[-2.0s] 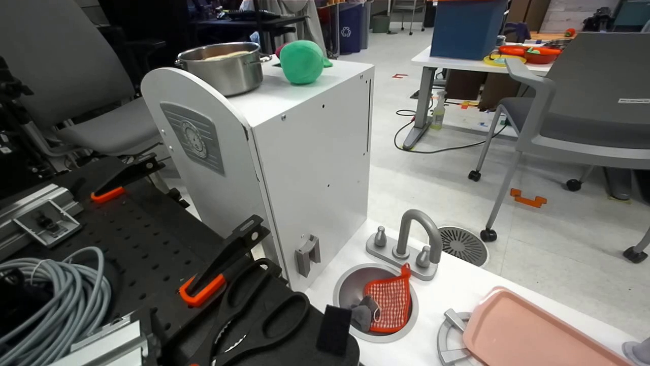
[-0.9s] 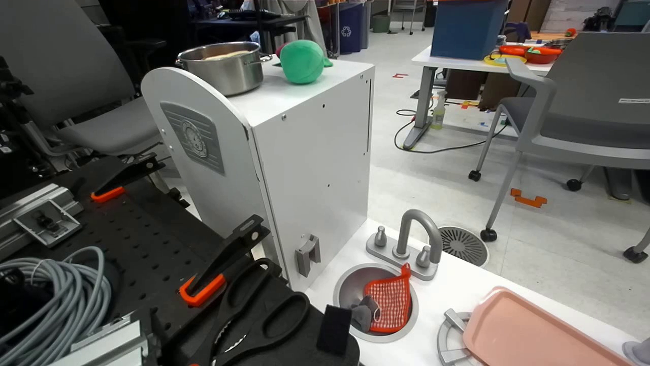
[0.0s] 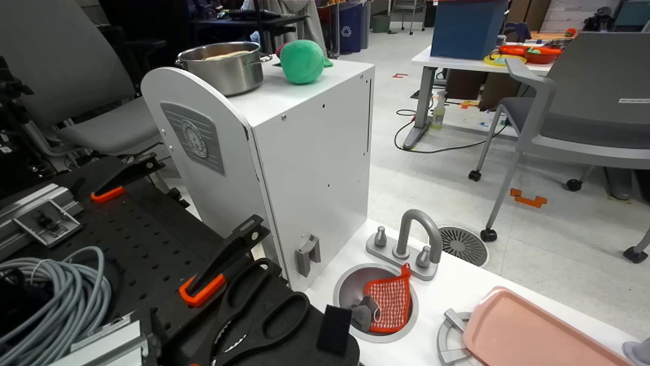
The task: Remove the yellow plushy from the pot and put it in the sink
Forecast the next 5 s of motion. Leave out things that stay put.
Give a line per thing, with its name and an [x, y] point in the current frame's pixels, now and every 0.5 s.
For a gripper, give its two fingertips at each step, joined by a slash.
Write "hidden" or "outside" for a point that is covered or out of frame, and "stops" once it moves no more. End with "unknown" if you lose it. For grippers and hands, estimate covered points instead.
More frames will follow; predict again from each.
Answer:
black robot gripper: outside outside outside [208, 30]/[242, 29] [210, 41]/[239, 42] [212, 53]/[237, 57] [214, 54]/[239, 58] [209, 48]/[236, 51] stops

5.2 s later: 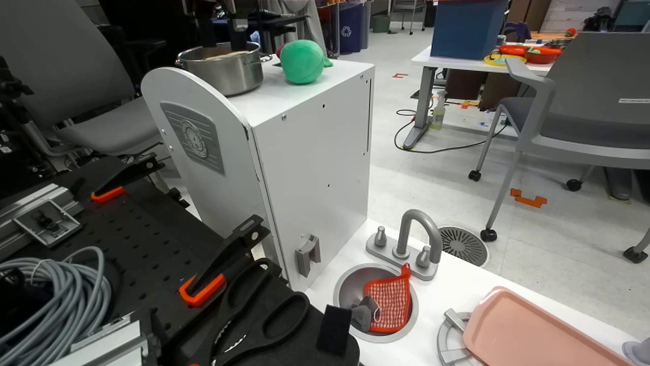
yellow plush toy: [223, 66] [223, 66] [222, 65] [221, 65] [230, 55] [241, 31] [253, 9] hidden hidden [372, 0] hidden
steel pot: [221, 68] [221, 68] [220, 67] [219, 67] [225, 68] [233, 68] stops
black robot gripper: [209, 47]/[239, 50] [213, 52]/[234, 55] [217, 57]/[230, 60] [219, 60]/[227, 64] [227, 46]/[235, 49] [234, 18]/[243, 21] outside outside outside outside outside

